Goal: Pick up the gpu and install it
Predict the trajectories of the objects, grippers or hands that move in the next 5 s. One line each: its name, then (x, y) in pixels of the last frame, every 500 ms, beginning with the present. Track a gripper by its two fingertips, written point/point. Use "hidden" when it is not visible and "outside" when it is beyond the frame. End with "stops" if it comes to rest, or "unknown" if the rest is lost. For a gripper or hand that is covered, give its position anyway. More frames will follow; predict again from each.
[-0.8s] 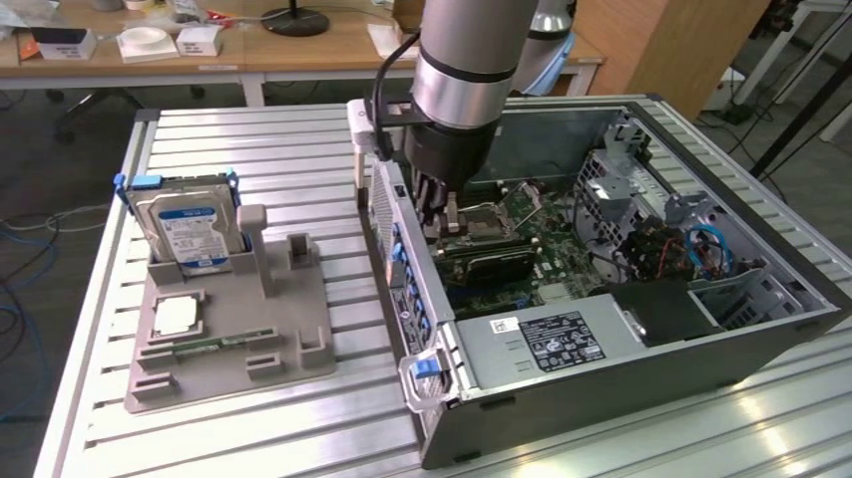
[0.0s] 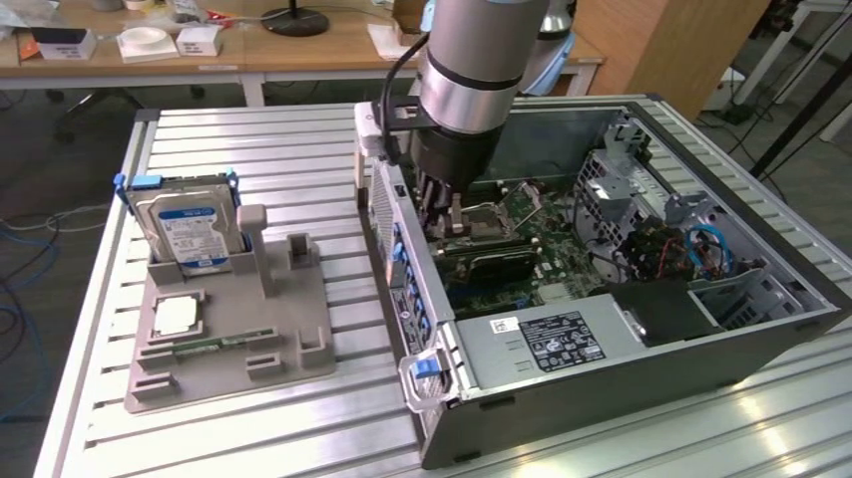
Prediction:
gripper: (429, 236)/(429, 237) (438, 233)/(438, 234) (447, 232)/(447, 232) (457, 233)/(457, 234) (468, 236)/(468, 236) (475, 241)/(475, 241) (479, 242)/(479, 243) (478, 247)/(478, 248) (478, 251)/(478, 251) stops

